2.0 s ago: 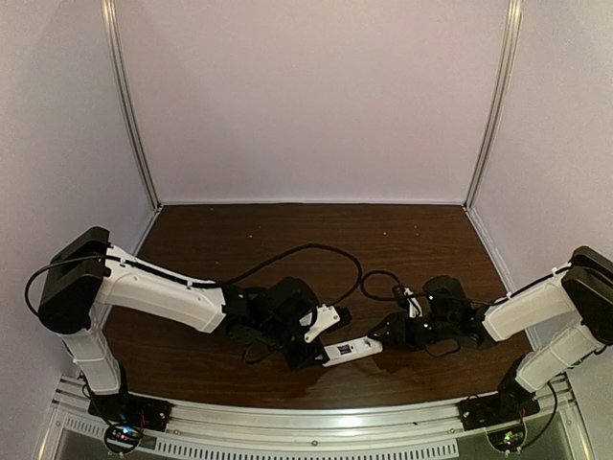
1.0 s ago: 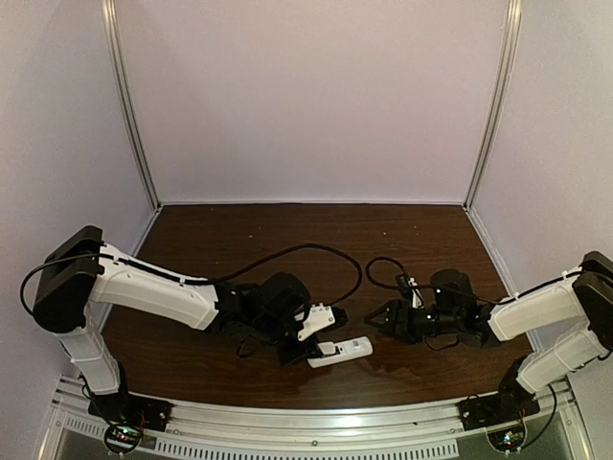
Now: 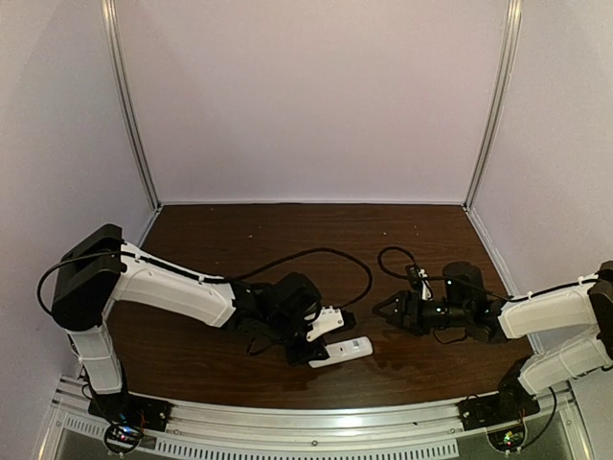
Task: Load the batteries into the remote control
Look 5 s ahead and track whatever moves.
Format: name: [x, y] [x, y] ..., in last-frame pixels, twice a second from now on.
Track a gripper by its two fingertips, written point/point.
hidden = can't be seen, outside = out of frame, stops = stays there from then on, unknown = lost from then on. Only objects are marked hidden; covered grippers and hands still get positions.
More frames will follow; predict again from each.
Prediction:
robot's left gripper: [324, 348]/[327, 357] [326, 347]/[328, 356] [325, 346]/[329, 359] [325, 338]/[331, 357] [297, 327]/[307, 342] [289, 328]/[298, 342] [294, 328]/[304, 341] [299, 343]/[310, 353] [304, 343]/[316, 351] [308, 346]/[320, 353] [309, 348]/[318, 353]
robot's right gripper: [374, 309]/[387, 319] [373, 310]/[387, 320] [373, 311]/[387, 321] [374, 311]/[388, 321] [353, 320]/[359, 324] [326, 344]/[330, 345] [329, 353]/[332, 353] stops

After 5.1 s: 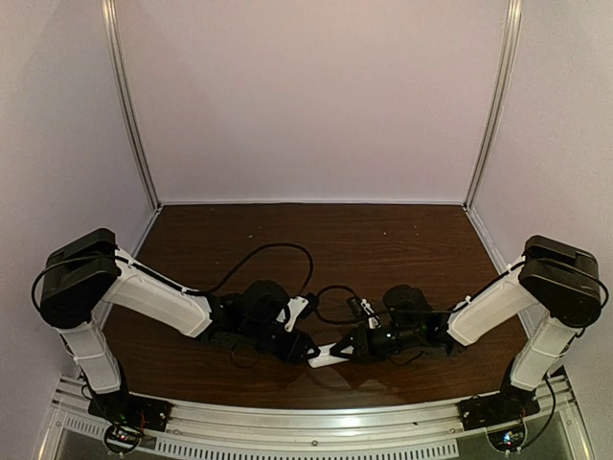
white remote control: [340, 352] [340, 352] [340, 352] [340, 352] [340, 352] [340, 350] [341, 348] [341, 309] [344, 255] stops
white battery cover: [323, 356] [323, 356] [323, 356] [323, 356] [323, 356] [323, 354] [322, 351] [323, 319] [327, 274] stops
robot's left gripper: [309, 348]/[318, 353] [308, 349]/[316, 354] [300, 346]/[315, 355] [295, 325]/[311, 347] [323, 336]/[332, 364] [347, 342]/[353, 363] [354, 343]/[359, 360] [346, 238]/[355, 249] [354, 238]/[357, 251] [357, 232]/[356, 245] [357, 233]/[356, 246]
robot's right gripper: [332, 351]/[335, 352] [332, 351]/[335, 352] [332, 350]/[335, 351] [331, 334]/[339, 337] [380, 267]/[394, 278] [414, 259]/[431, 273] [424, 255]/[440, 267] [414, 259]/[422, 262] [394, 231]/[392, 225] [369, 236]/[365, 228] [360, 230]/[358, 222]

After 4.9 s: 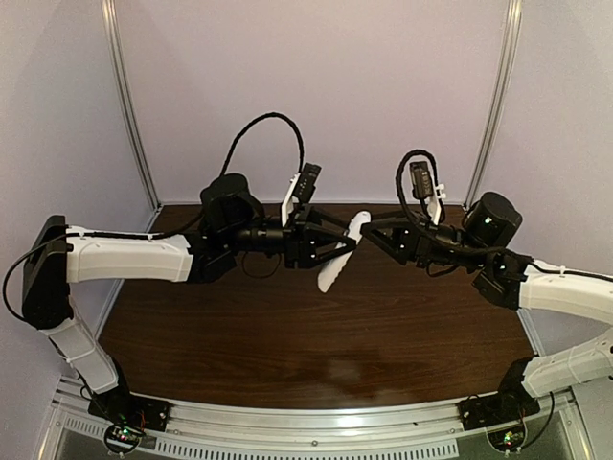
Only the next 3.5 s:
white remote control: [344, 252] [346, 256] [355, 269] [366, 311] [364, 333] [359, 336] stops
robot's left gripper: [356, 233]/[355, 245] [358, 236]/[357, 248] [303, 214]/[312, 232] [270, 225]/[290, 235] [255, 236]/[279, 243] [250, 244]/[275, 251] [240, 227]/[266, 230] [206, 226]/[233, 224]
robot's right gripper: [361, 229]/[359, 221] [357, 231]/[356, 224] [356, 245]/[363, 241] [351, 294]/[364, 288] [340, 321]/[353, 311] [334, 330]/[347, 318] [318, 294]/[348, 278] [397, 240]/[423, 243]

